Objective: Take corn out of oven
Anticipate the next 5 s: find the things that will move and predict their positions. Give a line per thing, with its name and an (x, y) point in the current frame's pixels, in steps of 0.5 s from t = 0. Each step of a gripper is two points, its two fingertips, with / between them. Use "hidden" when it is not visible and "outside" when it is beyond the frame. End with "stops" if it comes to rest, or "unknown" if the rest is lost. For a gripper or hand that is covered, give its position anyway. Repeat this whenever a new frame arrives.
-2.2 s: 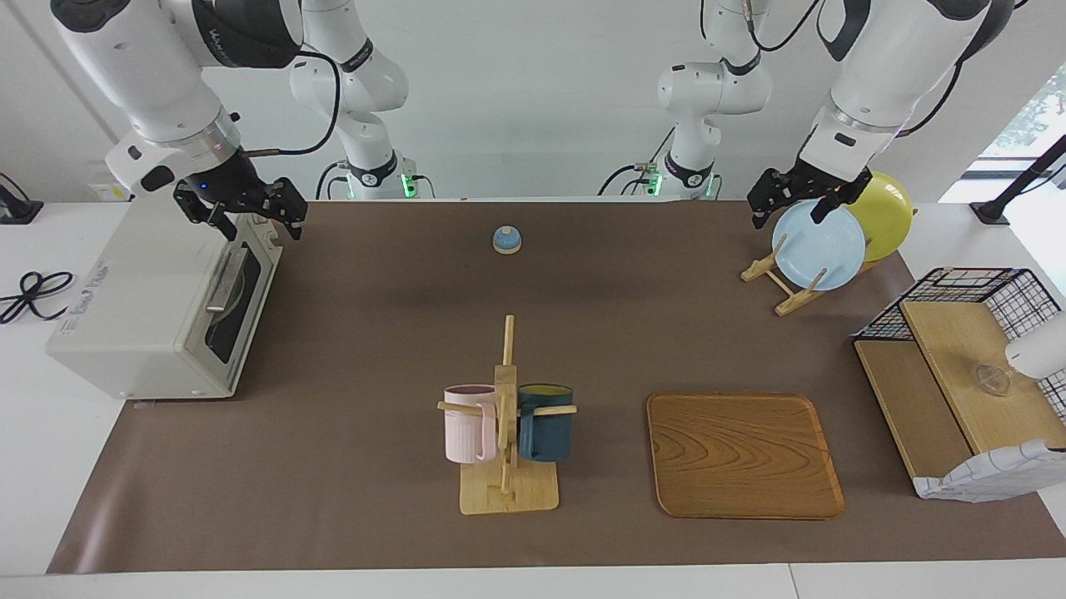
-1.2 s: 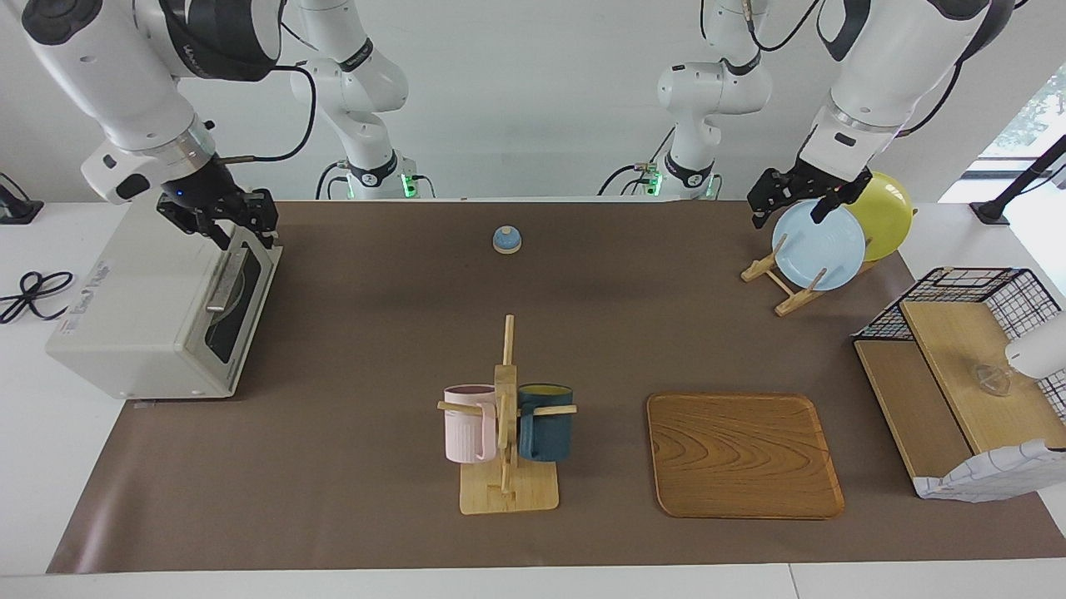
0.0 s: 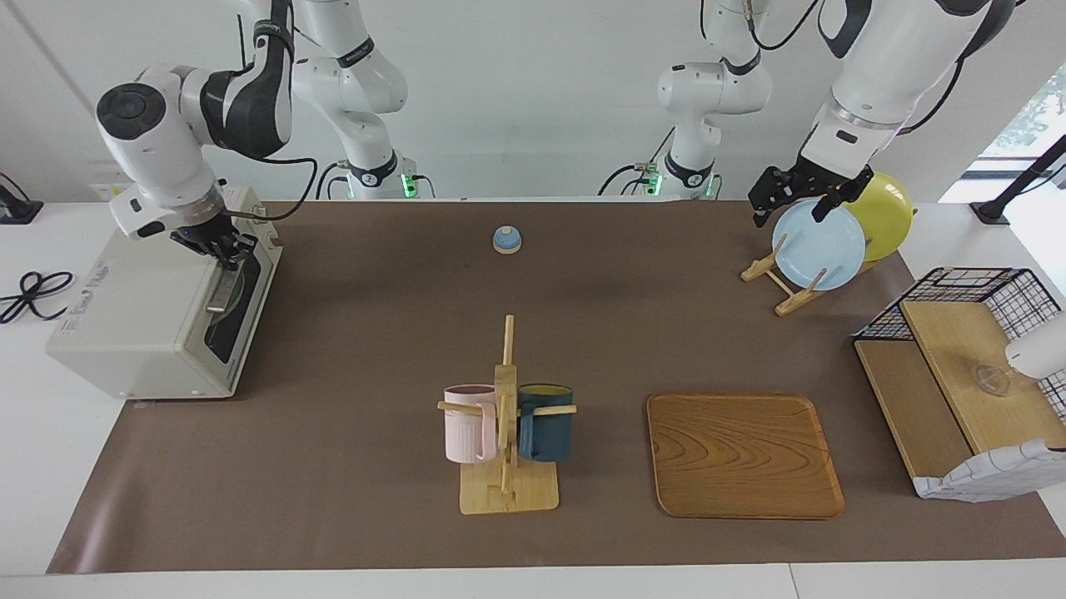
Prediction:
oven door with glass window: (238, 304) (254, 310) (276, 317) (286, 323) stops
pale green plate: hidden hidden (223, 296) (227, 297) (230, 298) (233, 298) (238, 299) (238, 299) (257, 304) (289, 313) (415, 307)
yellow corn cob: hidden hidden (223, 291) (234, 292) (244, 293) (247, 293) (247, 295) (247, 295) (256, 299) (274, 308) (399, 300)
robot's right gripper: (229, 265)/(230, 265) (268, 280)/(269, 280) (313, 316)/(313, 316) (328, 330)/(329, 330) (337, 341)/(337, 341) (354, 325)/(355, 325) (280, 292)/(303, 296) (279, 296)/(301, 299) (286, 296)/(288, 296) (333, 300)/(334, 300) (496, 299)/(498, 299)

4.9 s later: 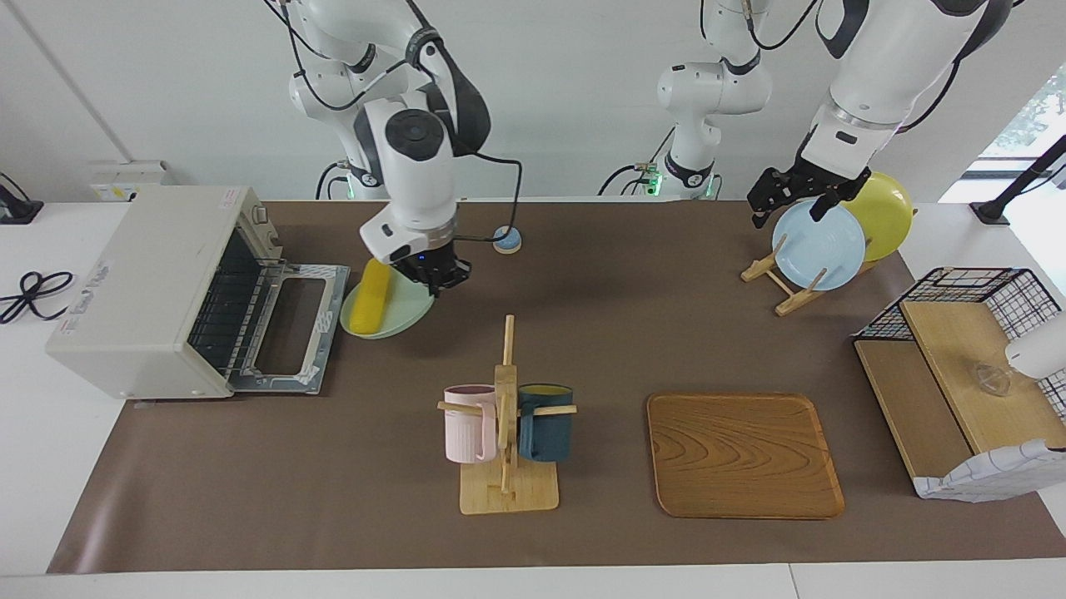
oven door with glass window: (291, 328) (291, 328) (291, 328) (291, 328) (291, 328) (291, 327) (283, 321) (246, 306) stops
pale green plate: (388, 301) (507, 327) (511, 334) stops
yellow corn cob: (371, 295) (495, 319) (526, 328) (526, 328) (526, 328) (526, 328) (526, 328) (526, 328) (526, 329) (534, 334) (593, 351)
robot's left gripper: (763, 221)/(816, 214) (764, 224)/(817, 216) (759, 229)/(813, 222) (699, 237)/(753, 235) (566, 285)/(614, 282) (510, 325)/(554, 324) (506, 332)/(550, 330) (508, 332)/(543, 331) (509, 332)/(536, 331) (526, 337)/(549, 334) (642, 374)/(665, 368)
robot's right gripper: (462, 294)/(463, 294) (551, 329)/(552, 330) (525, 336)/(545, 343) (385, 336)/(386, 337) (354, 327)/(355, 327) (340, 327)/(340, 328) (333, 319)/(333, 319) (256, 277)/(256, 277) (242, 274)/(242, 274) (230, 272)/(236, 272) (237, 248)/(285, 247)

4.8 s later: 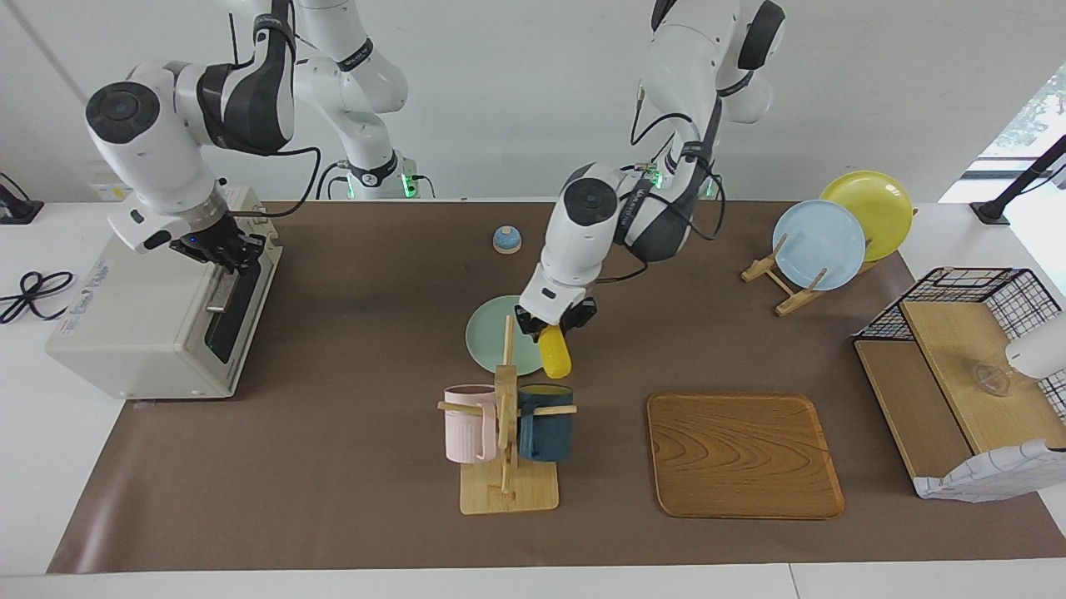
yellow corn cob: (548, 338) (673, 378) (716, 430) (744, 459) (750, 466) (738, 463) stops
robot's left gripper: (607, 362)/(630, 356) (698, 402)/(722, 397) (723, 455)/(747, 449) (744, 467)/(769, 462) (738, 466)/(768, 463) (729, 461)/(779, 457) (727, 429)/(778, 424) (758, 306)/(814, 299) (758, 208)/(813, 199) (746, 219)/(799, 211) (743, 214)/(797, 206)
robot's right gripper: (234, 254)/(268, 254) (241, 245)/(299, 243) (240, 239)/(300, 237) (231, 249)/(290, 247) (207, 252)/(266, 254) (210, 246)/(269, 247) (219, 226)/(276, 228) (211, 229)/(270, 231) (213, 230)/(272, 232) (214, 230)/(274, 232) (208, 207)/(269, 209)

